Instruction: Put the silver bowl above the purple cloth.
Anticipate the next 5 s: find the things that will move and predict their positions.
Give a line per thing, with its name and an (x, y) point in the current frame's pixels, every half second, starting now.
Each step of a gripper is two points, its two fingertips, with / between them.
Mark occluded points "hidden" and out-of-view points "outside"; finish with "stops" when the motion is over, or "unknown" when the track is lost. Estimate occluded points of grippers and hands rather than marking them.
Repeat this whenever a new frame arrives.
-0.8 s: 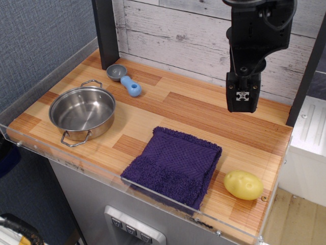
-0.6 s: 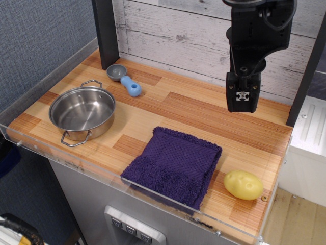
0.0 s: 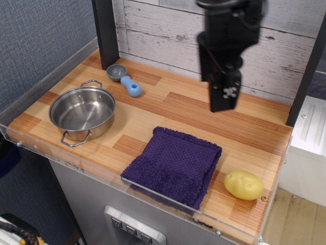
silver metal bowl with handles: (83, 112) (83, 112) (83, 112) (83, 112) (83, 112) (81, 113) (75, 117) (73, 117) (90, 95) (133, 70) (177, 63)
black robot gripper: (211, 82)/(222, 110) (156, 85)/(184, 106) (121, 94)/(154, 111) (93, 105)/(128, 119) (92, 121)/(126, 132) (90, 123)/(119, 132) (94, 125)/(109, 130) (95, 122)/(104, 126) (109, 97)/(119, 102) (152, 72)/(161, 77) (196, 68)/(205, 72)

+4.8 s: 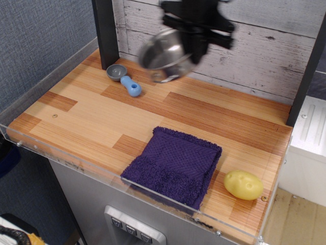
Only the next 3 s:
silver metal bowl with handles: (169, 55) (190, 74) (212, 94) (229, 110) stops
black robot gripper: (187, 58)/(197, 63) (209, 82)/(217, 87) (230, 107)/(237, 111) (245, 126)/(255, 133) (237, 128)/(261, 147) (233, 107)/(266, 128) (228, 79)/(266, 100)

